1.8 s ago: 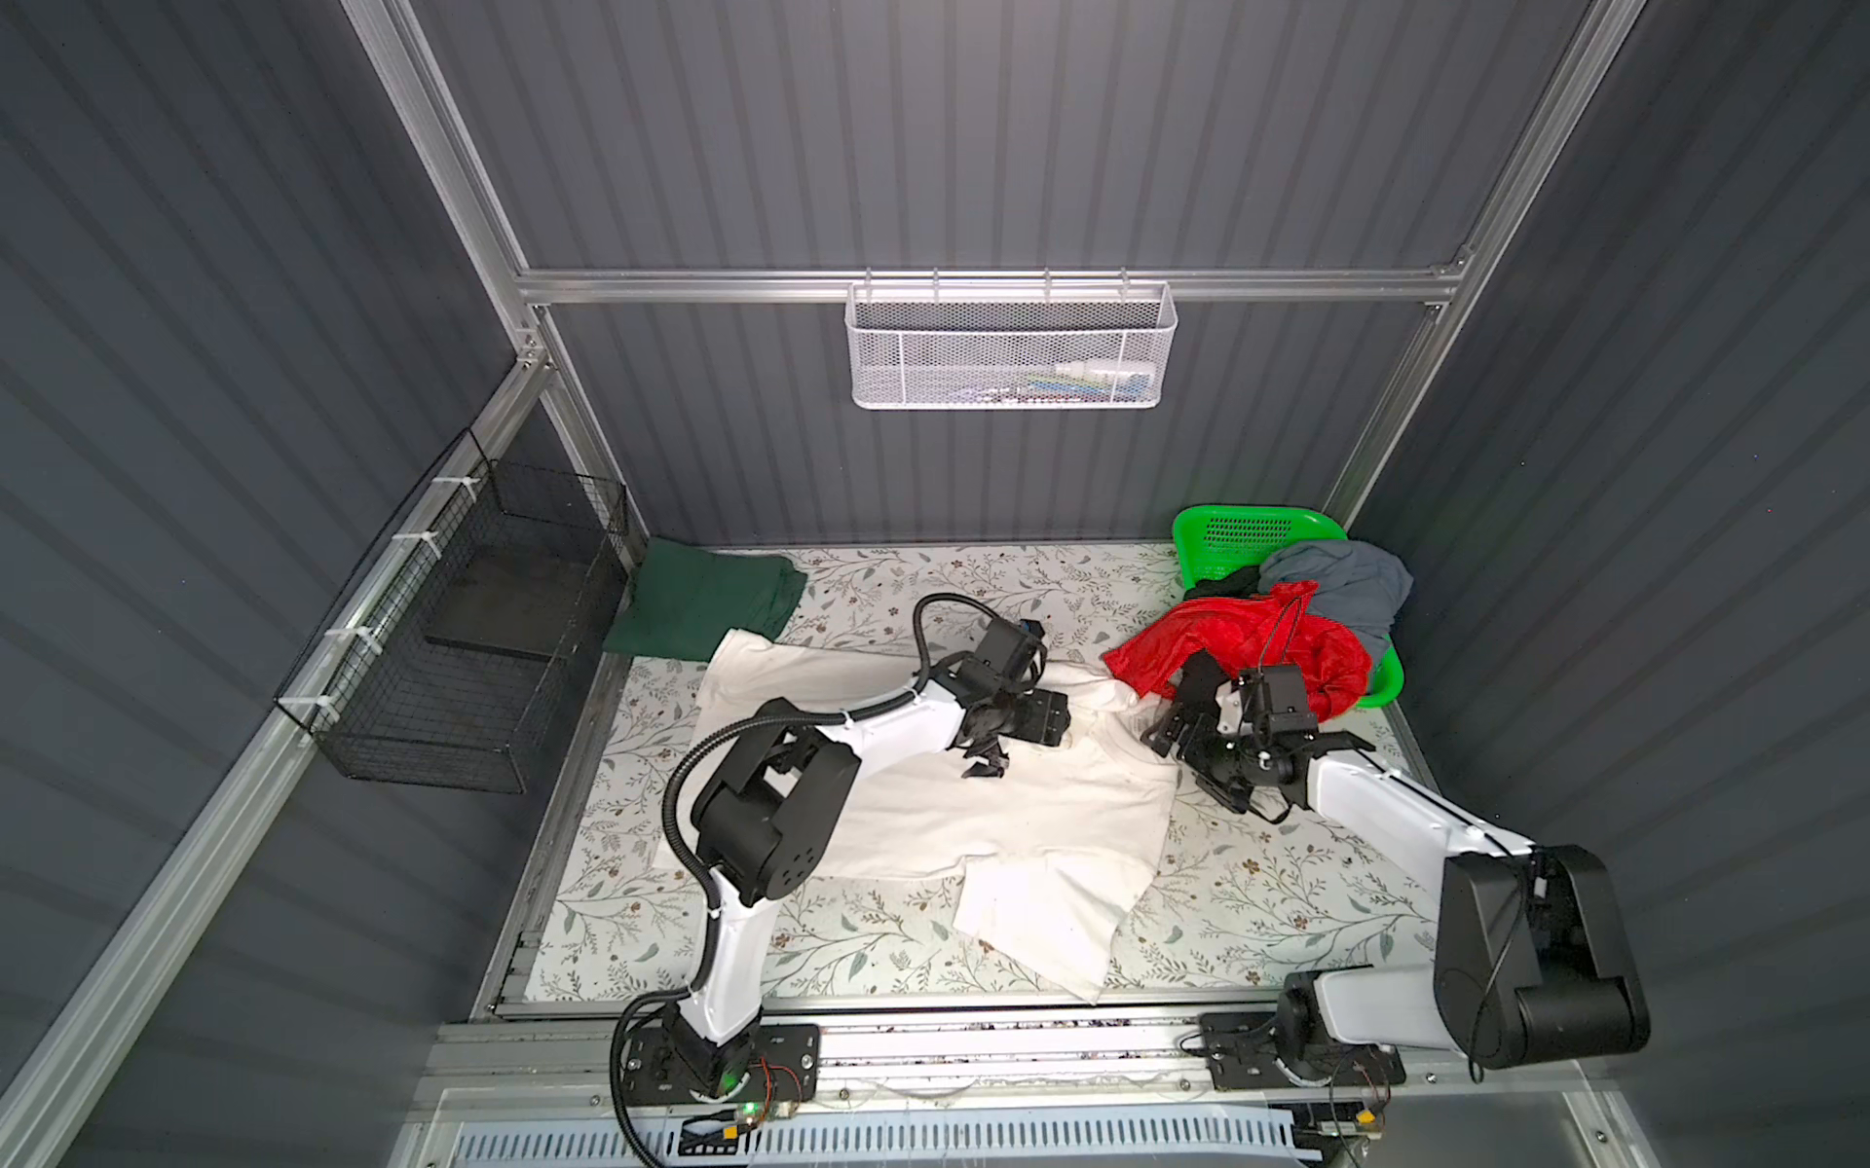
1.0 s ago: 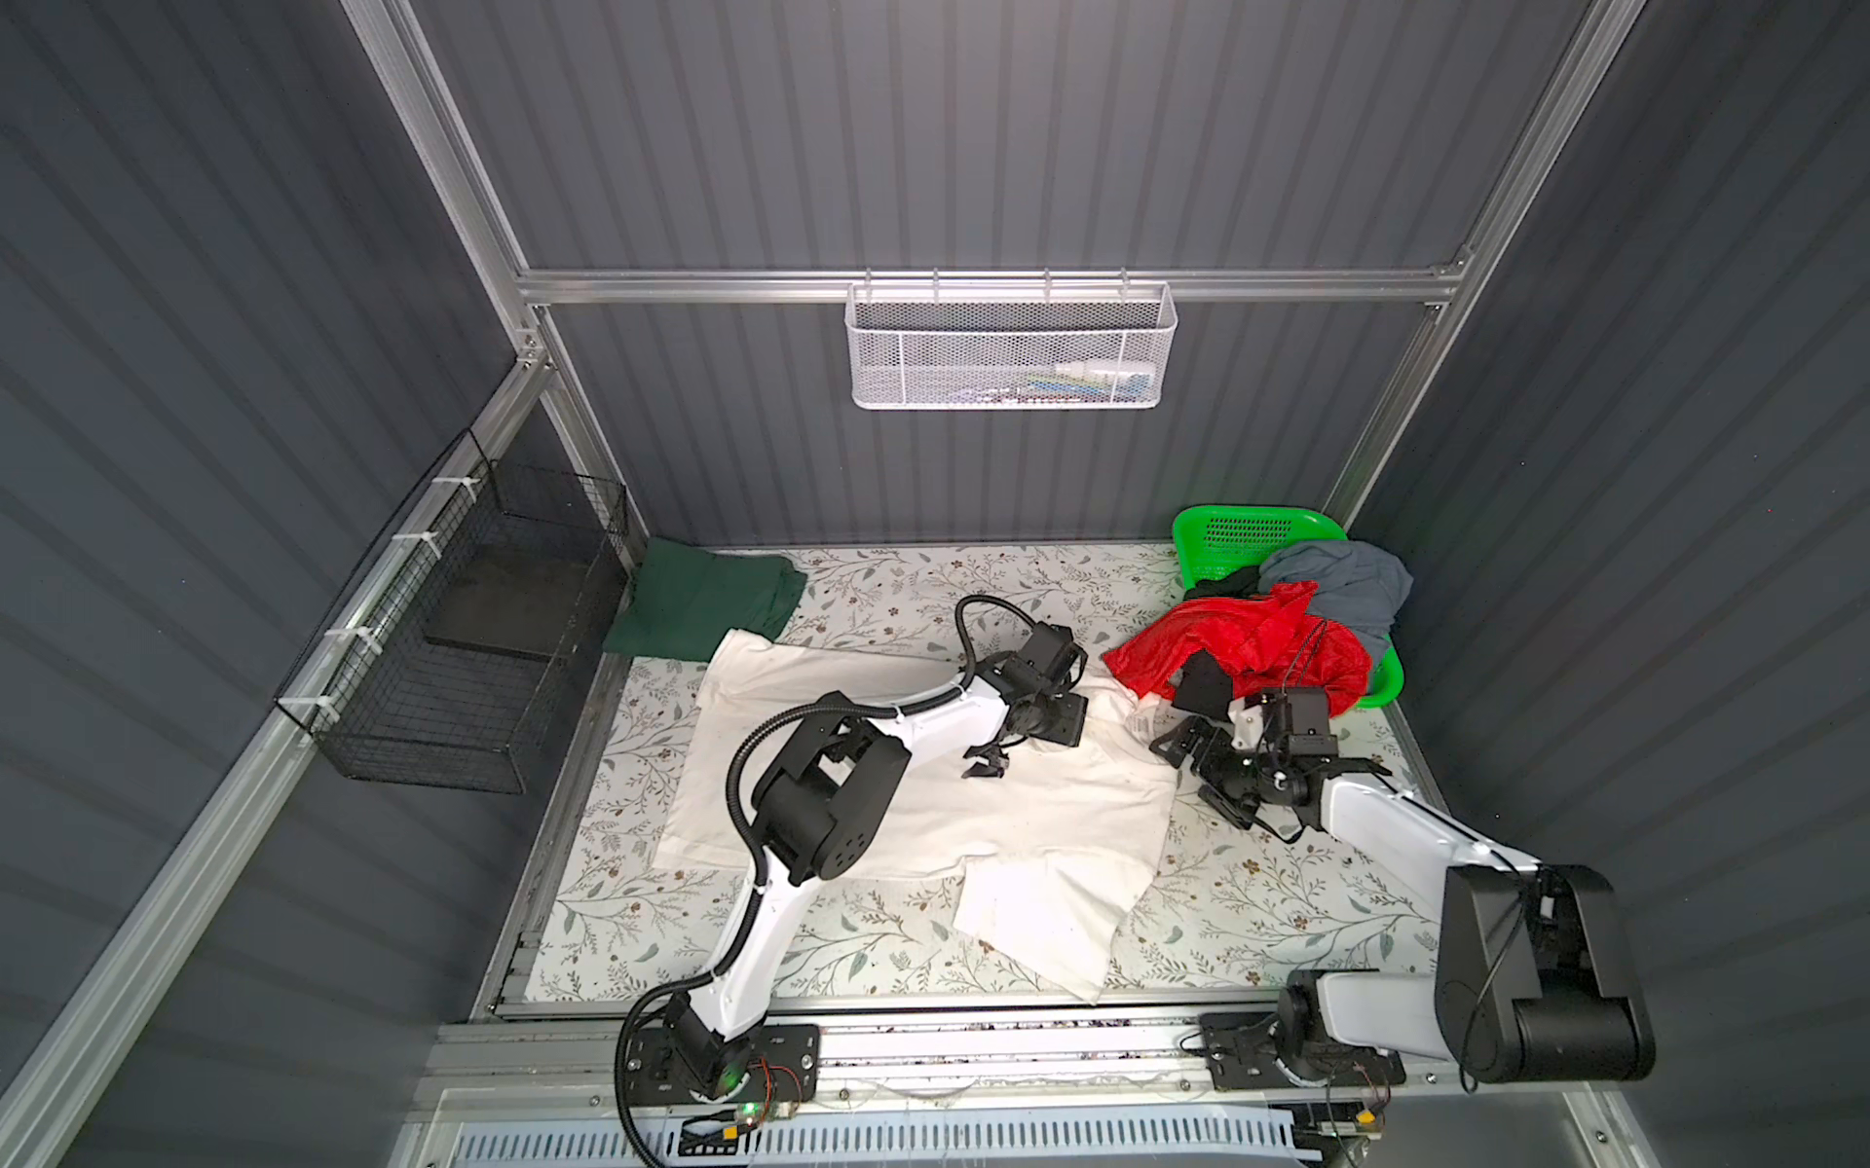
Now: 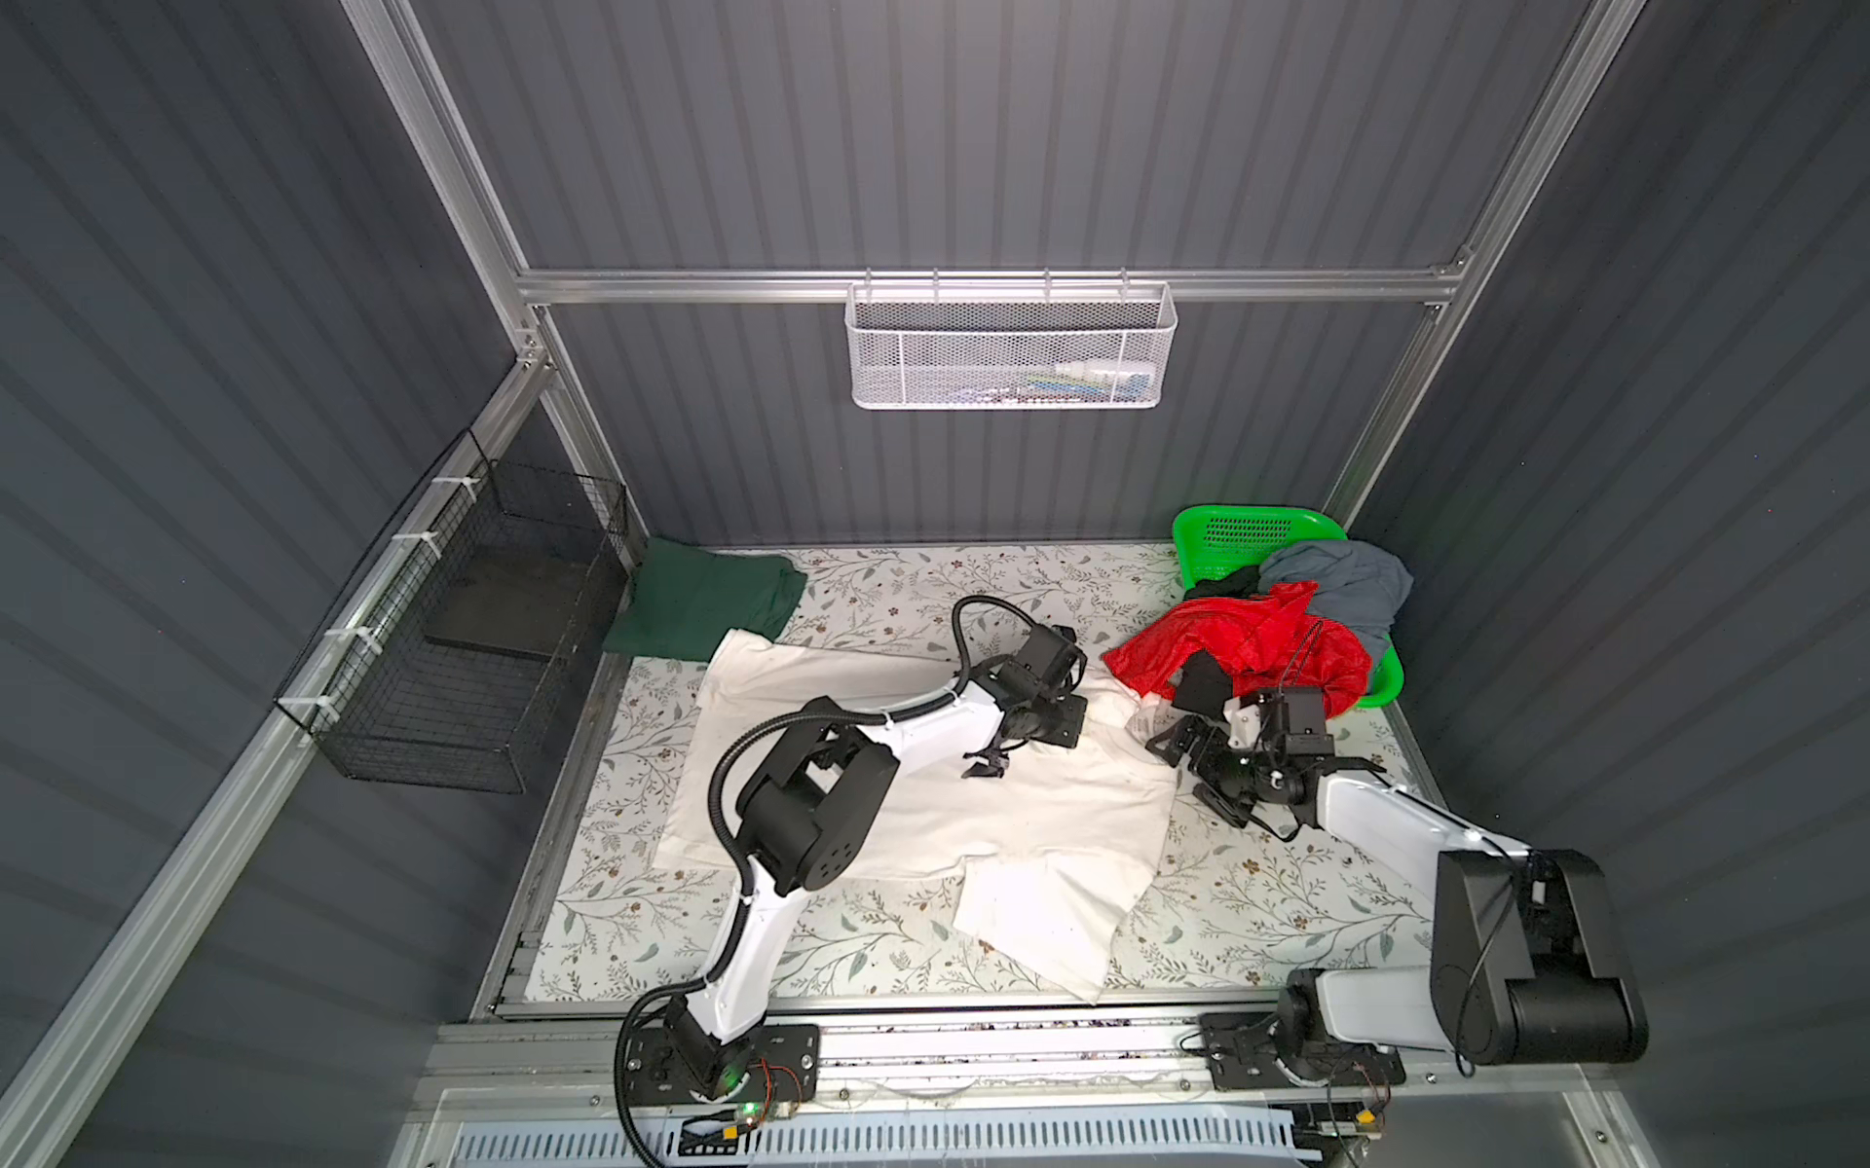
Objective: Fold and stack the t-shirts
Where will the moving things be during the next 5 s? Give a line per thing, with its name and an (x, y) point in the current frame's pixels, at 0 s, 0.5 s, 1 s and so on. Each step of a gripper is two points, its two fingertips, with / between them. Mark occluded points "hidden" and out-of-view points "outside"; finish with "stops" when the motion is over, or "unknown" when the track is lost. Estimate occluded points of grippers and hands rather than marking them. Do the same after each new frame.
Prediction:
robot's left gripper: (1071, 722)/(1071, 722) (1075, 694)/(1076, 694) (1071, 653)/(1071, 653) (1052, 636)/(1052, 636) (1042, 641)/(1042, 641) (1054, 642)/(1054, 642) (1072, 671)/(1072, 671) (1112, 761)/(1132, 782) (1023, 702)/(1073, 735) (892, 682)/(955, 696) (815, 704)/(879, 704)
robot's right gripper: (1151, 743)/(1194, 781) (1149, 740)/(1186, 771) (1101, 712)/(1118, 719) (1095, 690)/(1110, 694) (1109, 657)/(1127, 661) (1103, 636)/(1152, 643) (1118, 657)/(1175, 677) (1158, 666)/(1212, 695) (1102, 691)/(1145, 707) (1127, 684)/(1132, 686) (1136, 641)/(1137, 641)

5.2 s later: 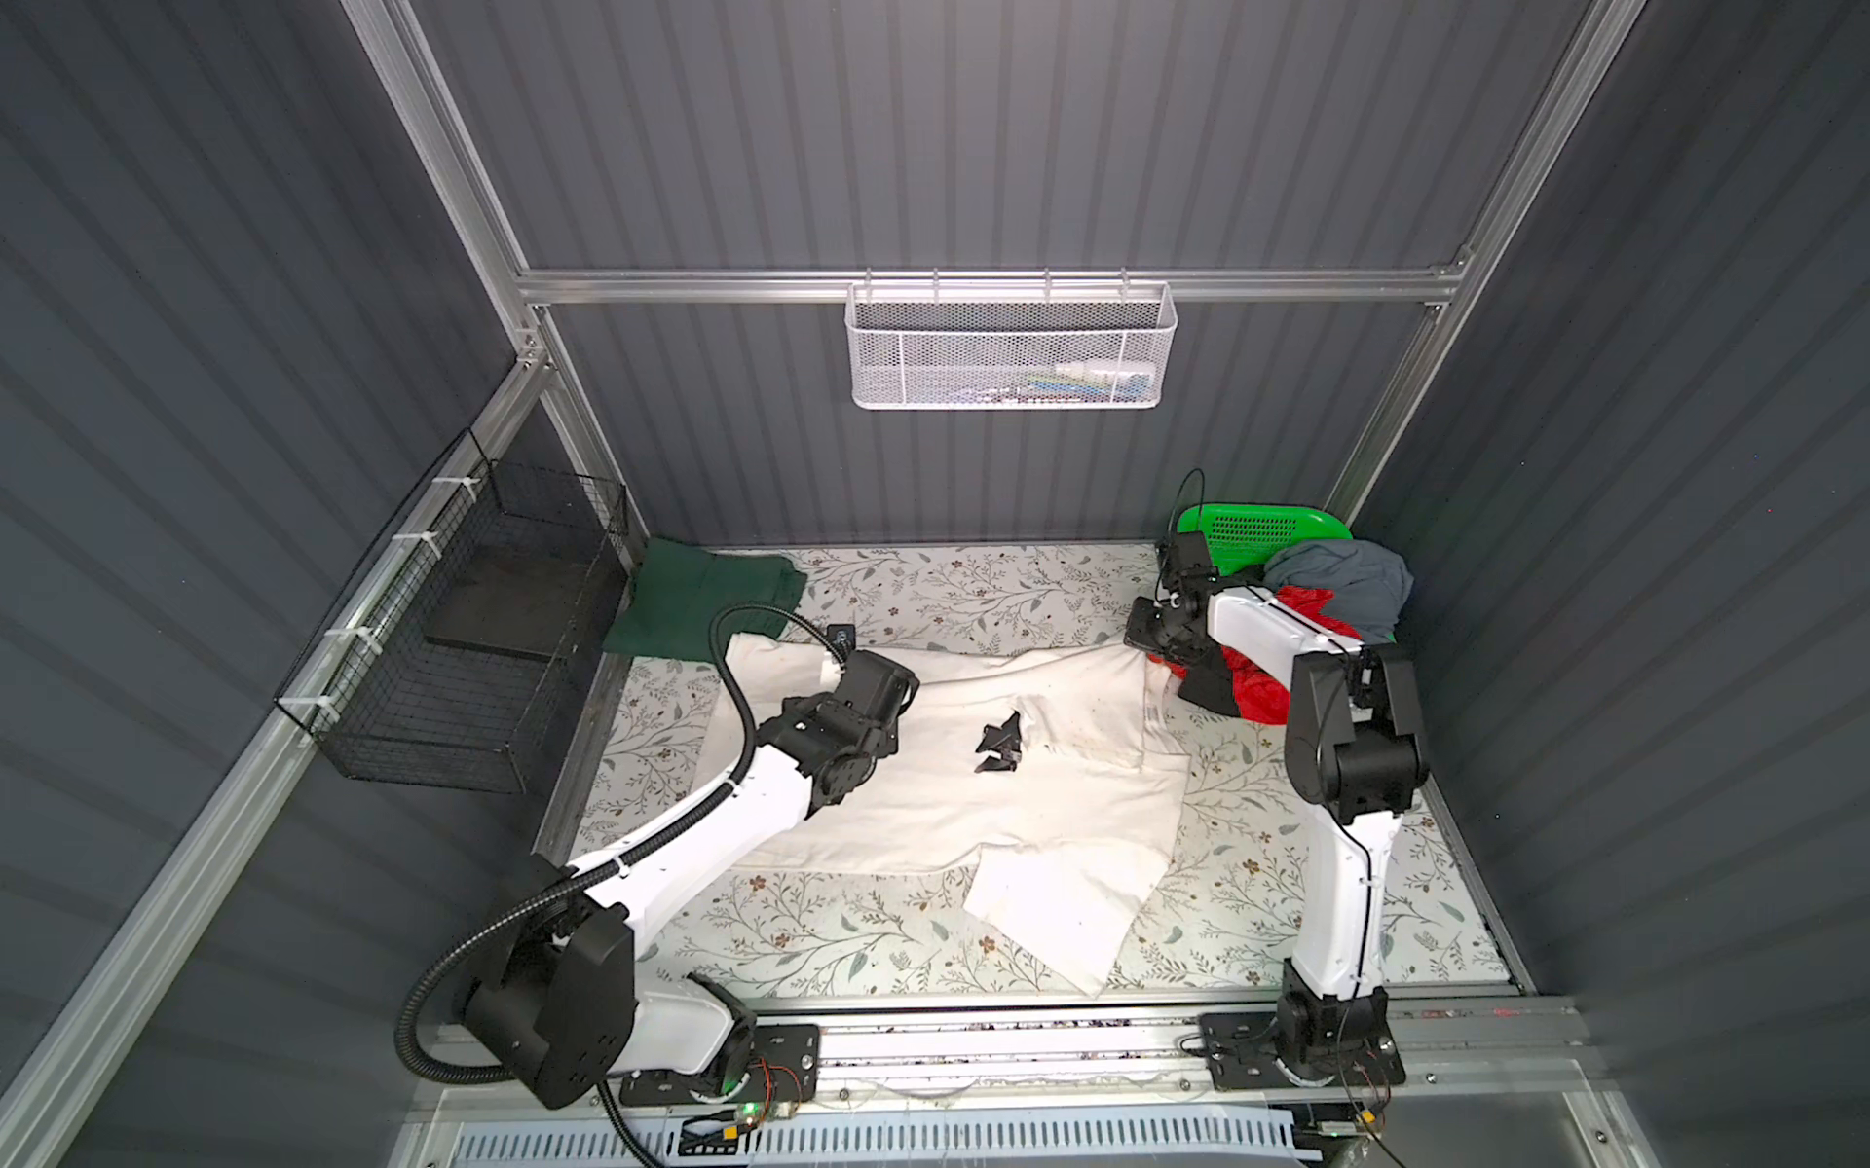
robot's left gripper: (806, 712)/(871, 710) (766, 718)/(832, 709) (732, 724)/(810, 707) (739, 757)/(816, 738) (744, 766)/(820, 748) (744, 767)/(820, 748) (744, 766)/(820, 747) (739, 767)/(816, 747) (737, 832)/(812, 803) (728, 888)/(798, 845) (731, 894)/(789, 848)
robot's right gripper: (1143, 636)/(1143, 636) (1151, 650)/(1152, 650) (1121, 648)/(1166, 663) (1027, 719)/(1064, 721) (1035, 734)/(1055, 733) (1042, 733)/(1042, 733) (1033, 730)/(1040, 730) (1037, 737)/(1102, 739) (1103, 840)/(1171, 856) (1103, 898)/(1164, 919) (1089, 922)/(1135, 940)

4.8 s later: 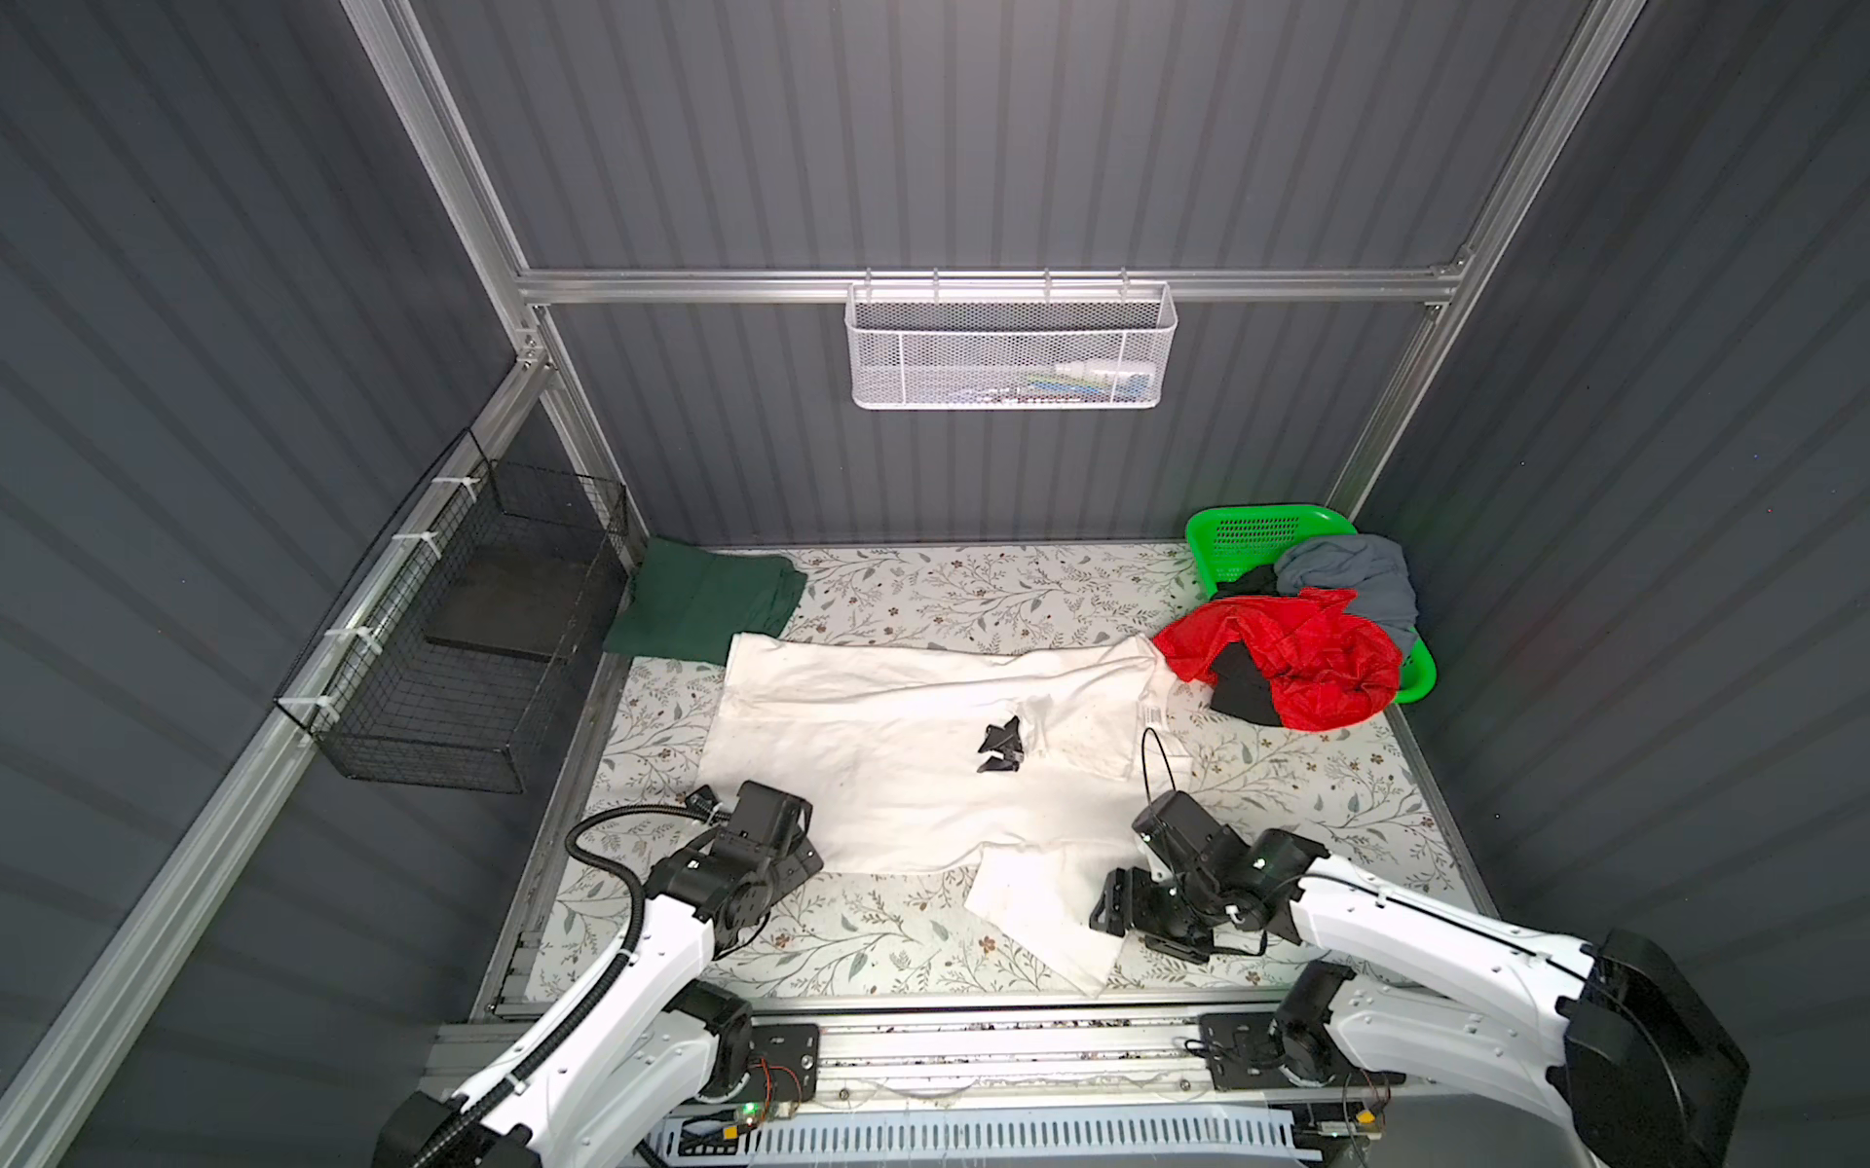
white t-shirt with black print: (953, 783) (953, 783) (953, 783) (950, 777) (947, 768) (947, 768) (947, 768) (947, 766) (947, 762) (947, 742) (947, 730)
robot's left gripper: (732, 898)/(796, 851) (727, 895)/(783, 848) (717, 888)/(776, 841) (711, 881)/(774, 835) (708, 874)/(757, 831) (717, 870)/(743, 840) (729, 856)/(730, 855) (726, 850)/(726, 850) (729, 825)/(730, 825) (732, 800)/(732, 800) (740, 764)/(741, 764)
robot's right gripper: (1089, 918)/(1138, 935) (1090, 928)/(1128, 943) (1102, 936)/(1107, 938) (1110, 895)/(1110, 895) (1117, 830)/(1117, 830) (1112, 826)/(1112, 826) (1111, 824)/(1111, 824) (1116, 820)/(1116, 820) (1113, 804)/(1113, 804) (1112, 758)/(1112, 758) (1113, 734)/(1113, 734)

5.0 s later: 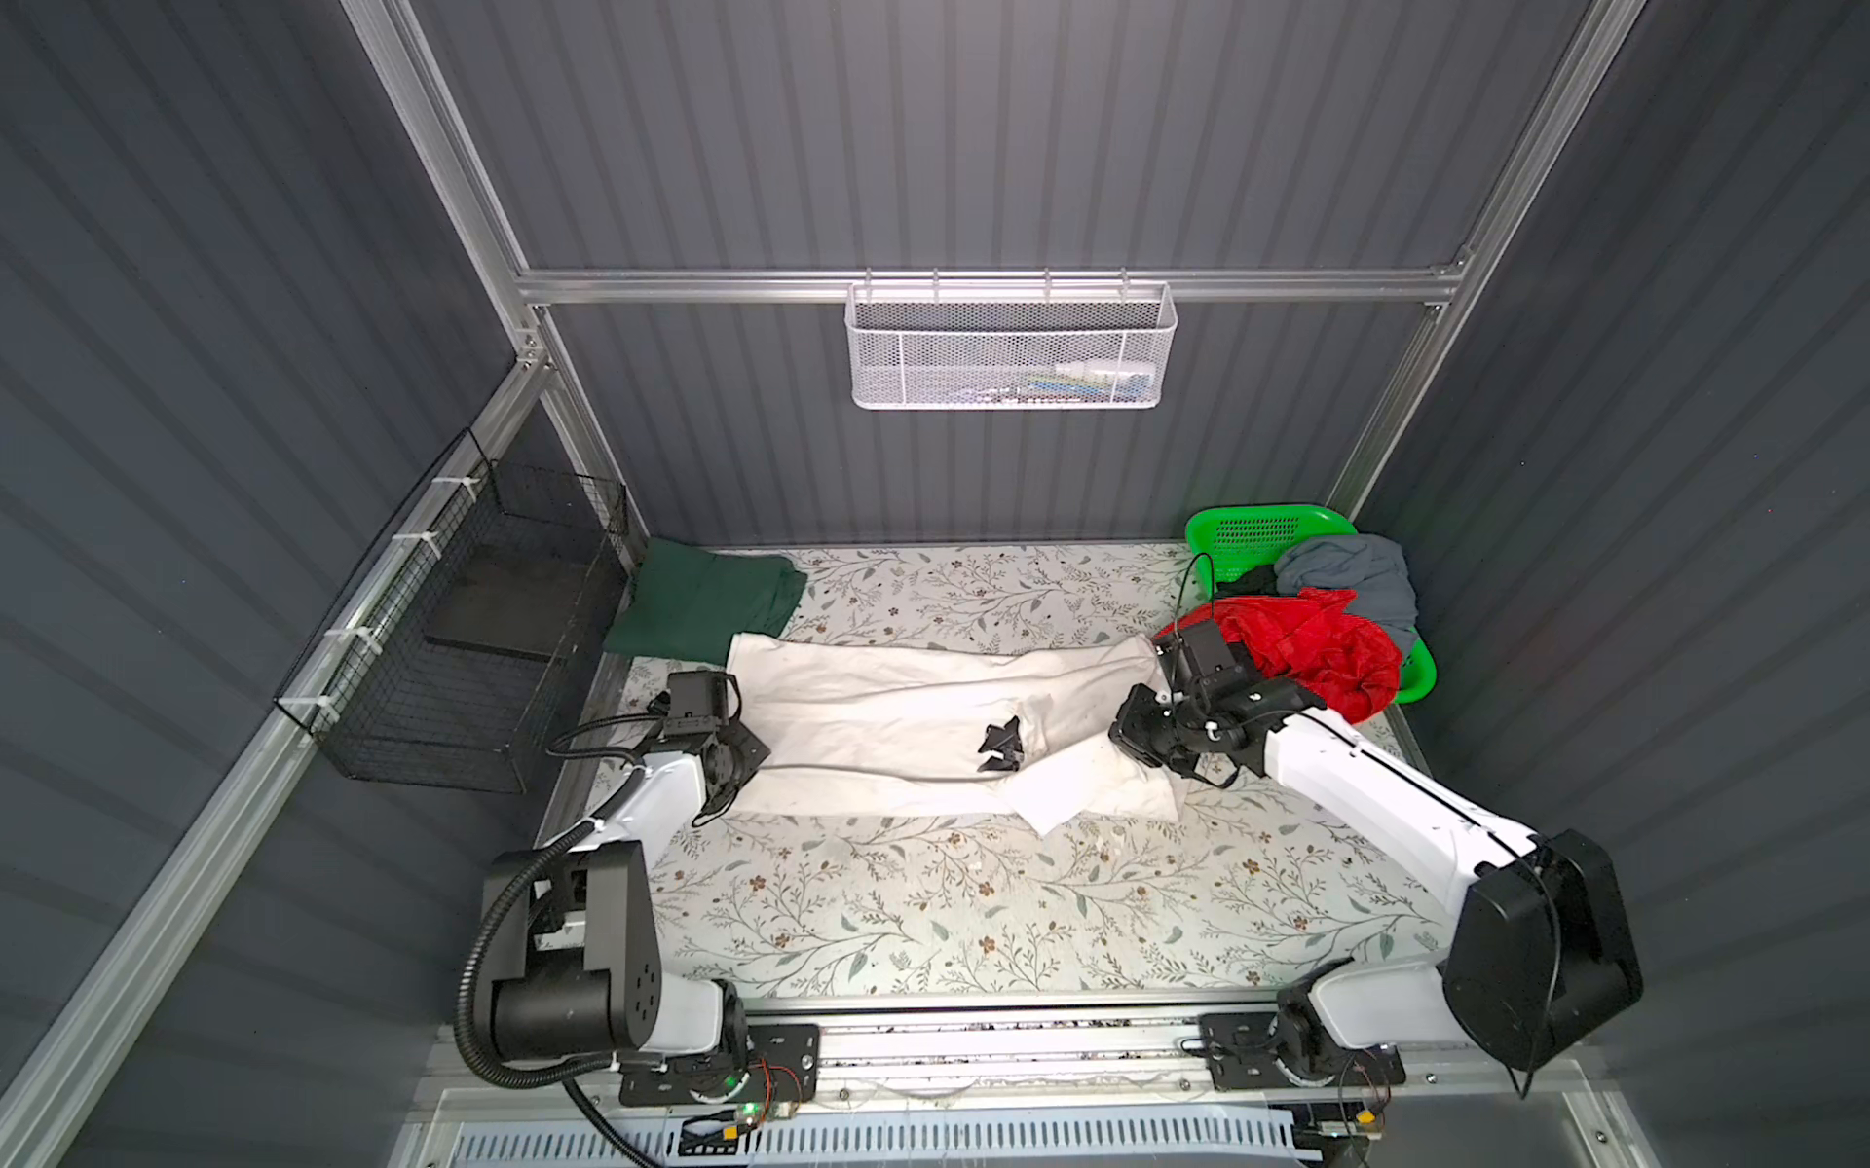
robot's left gripper: (740, 765)/(741, 764) (740, 737)/(740, 737) (736, 727)/(736, 727) (737, 729)/(737, 729) (729, 714)/(749, 698) (720, 690)/(786, 660) (803, 683)/(869, 662) (854, 686)/(918, 669) stops
robot's right gripper: (1113, 734)/(1113, 734) (1111, 719)/(1111, 719) (1110, 712)/(1110, 712) (1109, 704)/(1109, 704) (1091, 693)/(1112, 706) (1138, 695)/(1183, 718) (1151, 785)/(1181, 802) (1148, 778)/(1172, 789) (1151, 776)/(1169, 784) (1156, 776)/(1158, 777) (1159, 762)/(1159, 762)

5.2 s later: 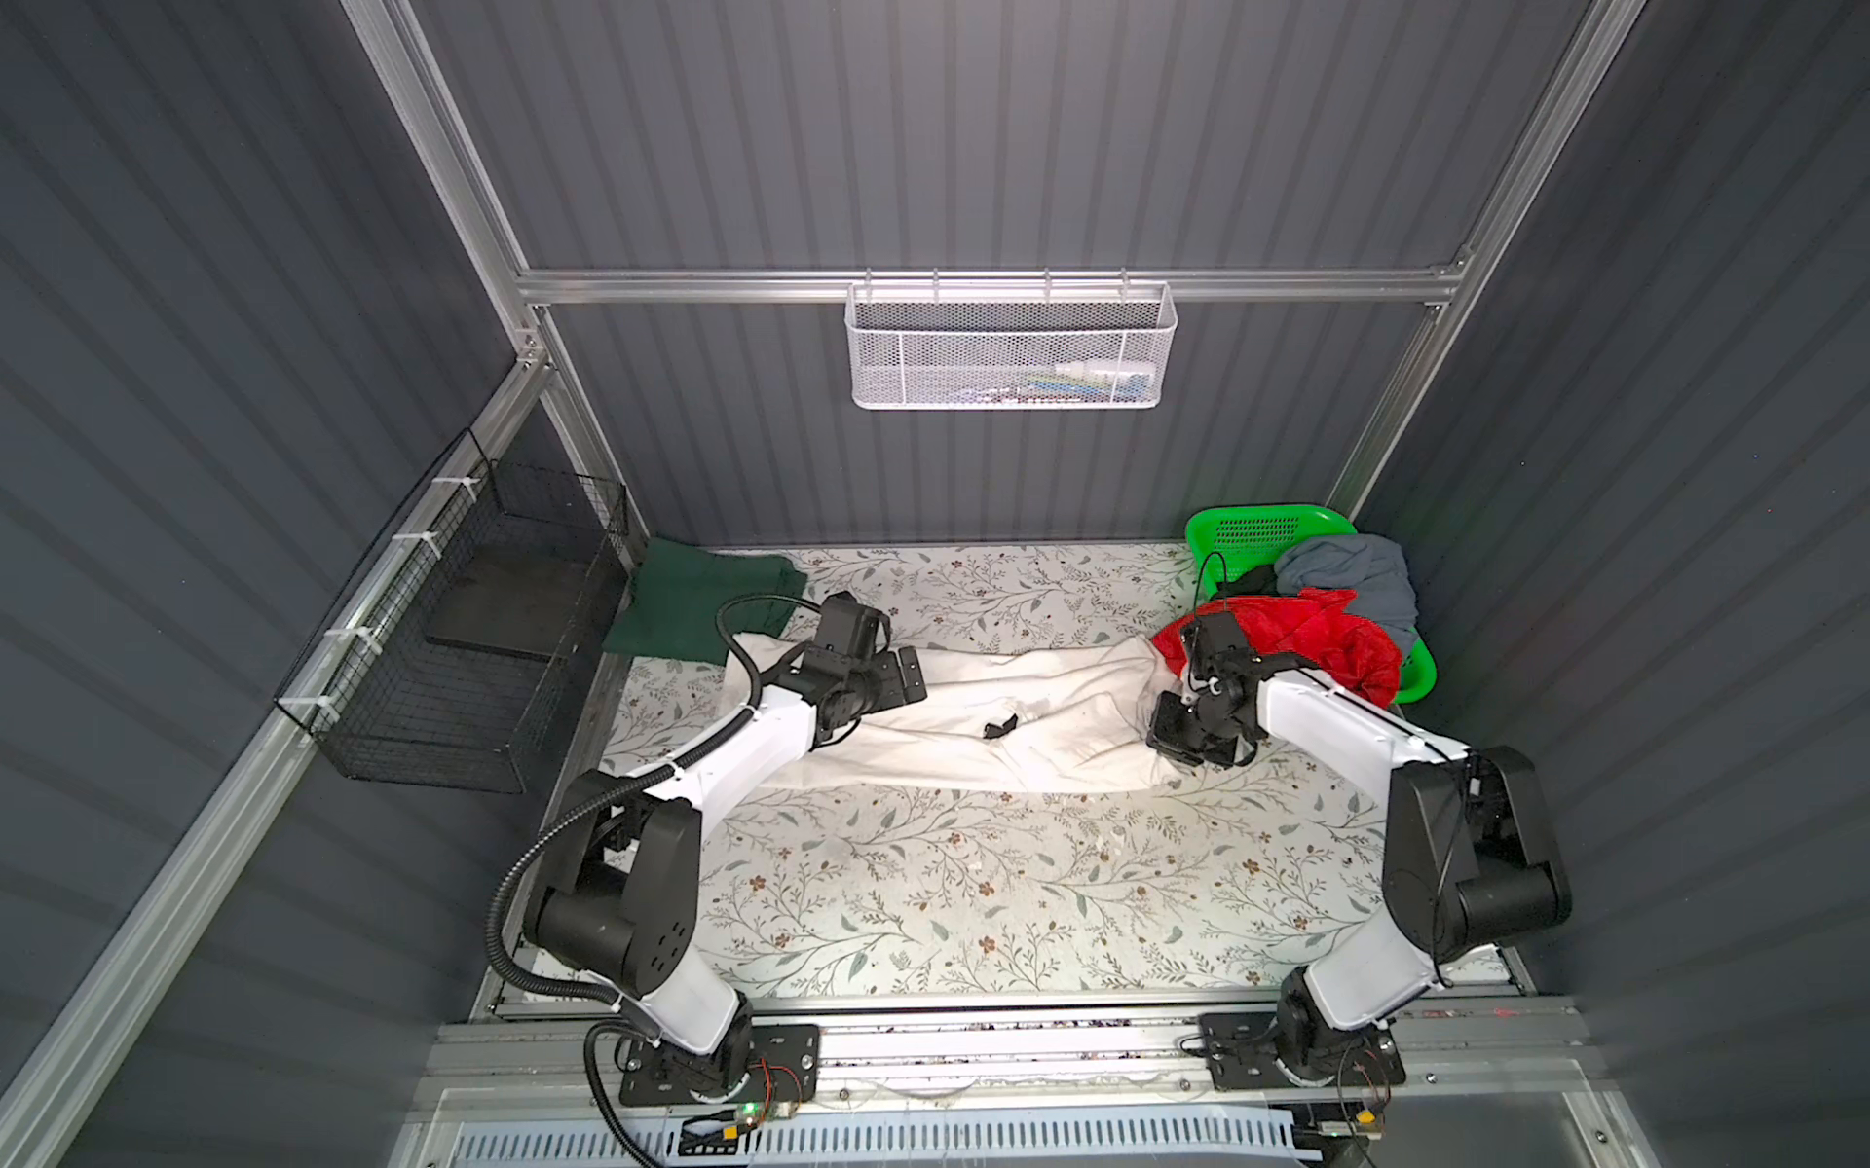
robot's left gripper: (855, 690)/(920, 674) (857, 686)/(921, 669) (944, 712)/(1006, 707) (1003, 750)/(1061, 752) (1022, 779)/(1076, 781) (1025, 779)/(1067, 779) (1028, 780)/(1044, 780) (1028, 779)/(1029, 779) (1031, 740)/(1031, 740) (1001, 704)/(1001, 704) (1008, 689)/(1009, 689)
robot's right gripper: (1160, 745)/(1160, 745) (1152, 749)/(1172, 757) (1142, 719)/(1201, 751) (1146, 756)/(1200, 796) (1145, 755)/(1197, 796) (1147, 756)/(1199, 798) (1147, 761)/(1198, 803) (1146, 762)/(1196, 803) (1151, 766)/(1206, 803) (1126, 740)/(1188, 762) (1104, 717)/(1140, 726)

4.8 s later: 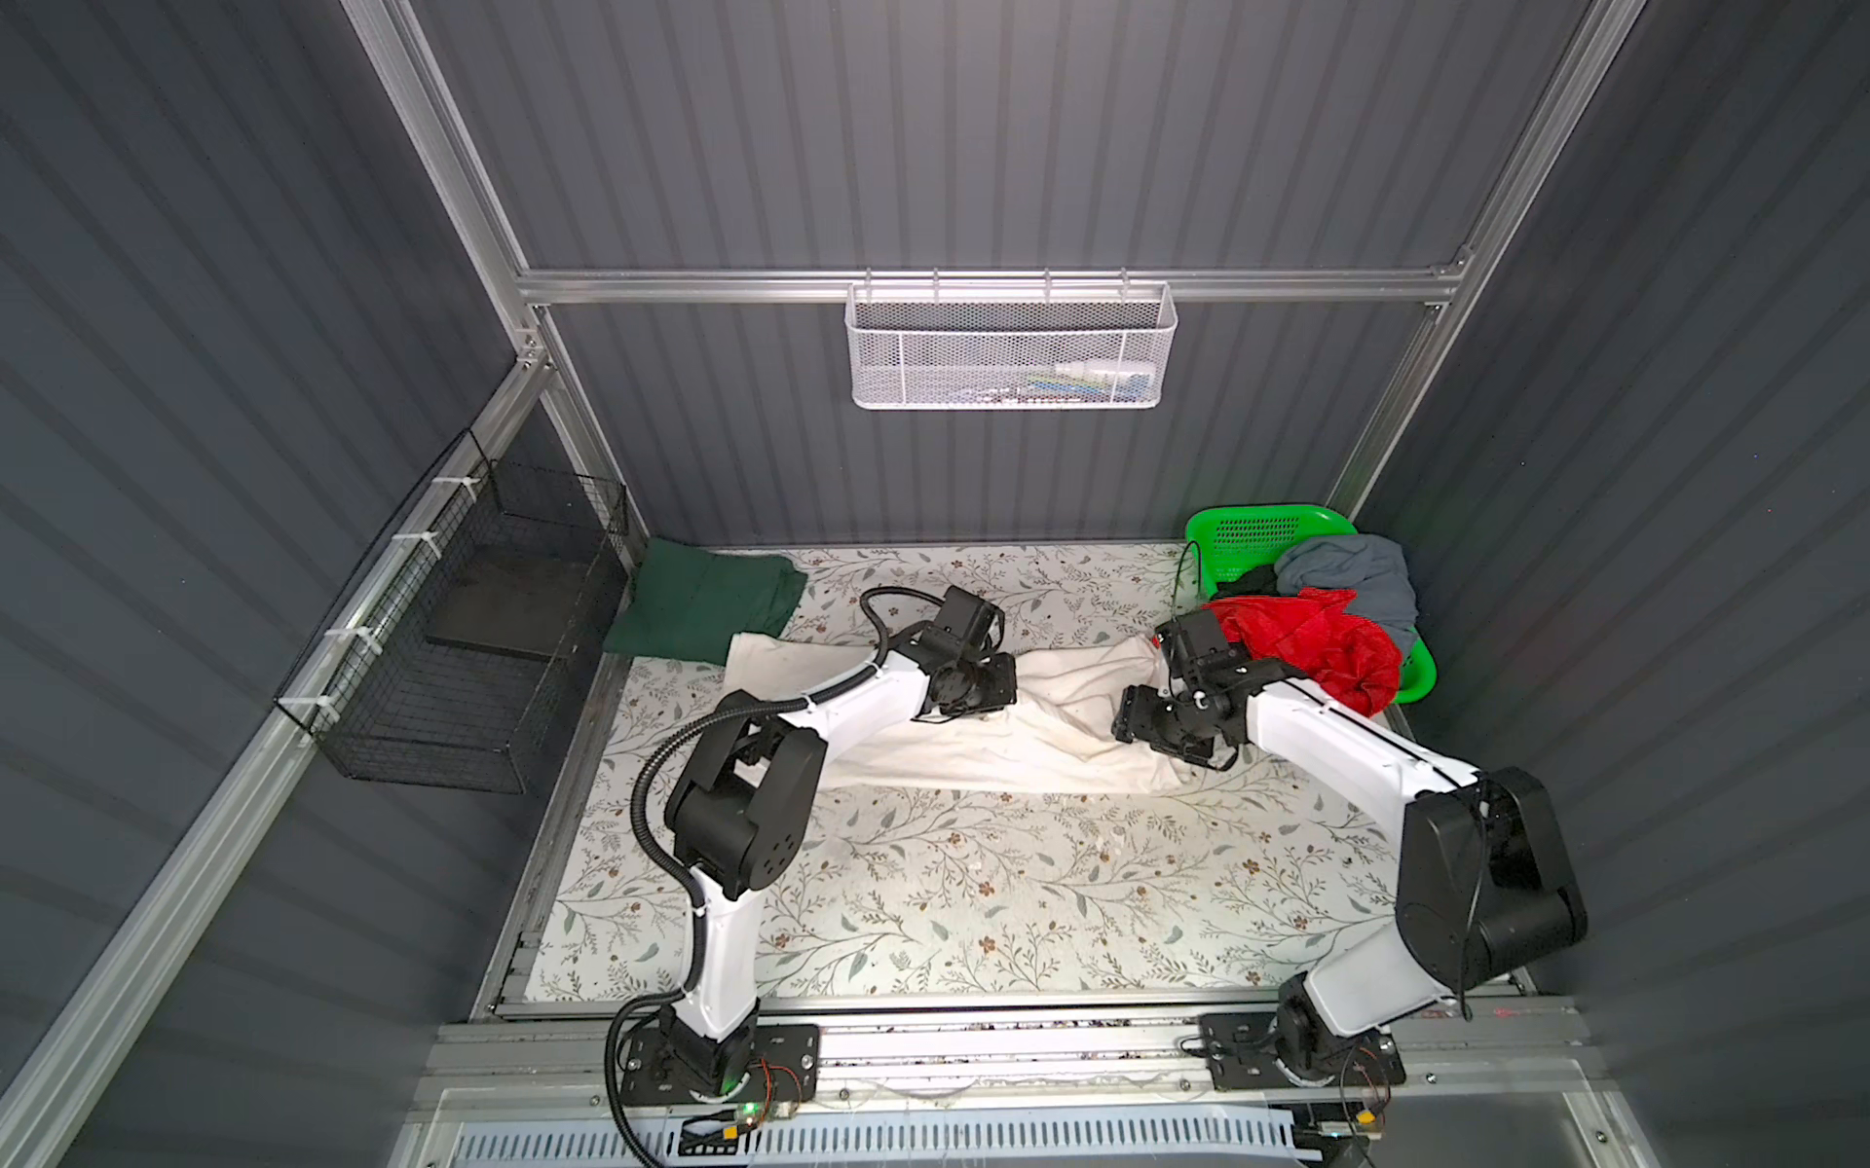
robot's left gripper: (1008, 693)/(1008, 693) (1007, 685)/(1008, 685) (1010, 683)/(1010, 683) (1011, 683)/(1012, 683) (1009, 687)/(1010, 687) (1006, 687)/(1006, 687) (1001, 688)/(1002, 688) (993, 687)/(993, 687) (980, 705)/(980, 705) (967, 710)/(967, 710) (921, 699)/(981, 683)
robot's right gripper: (1113, 724)/(1157, 737) (1096, 726)/(1129, 733) (1092, 726)/(1115, 732) (1092, 729)/(1108, 733) (1100, 734)/(1100, 734) (1102, 718)/(1102, 718) (1099, 682)/(1099, 682) (1091, 660)/(1091, 660) (1079, 635)/(1079, 635) (1065, 623)/(1065, 623) (1070, 619)/(1085, 622)

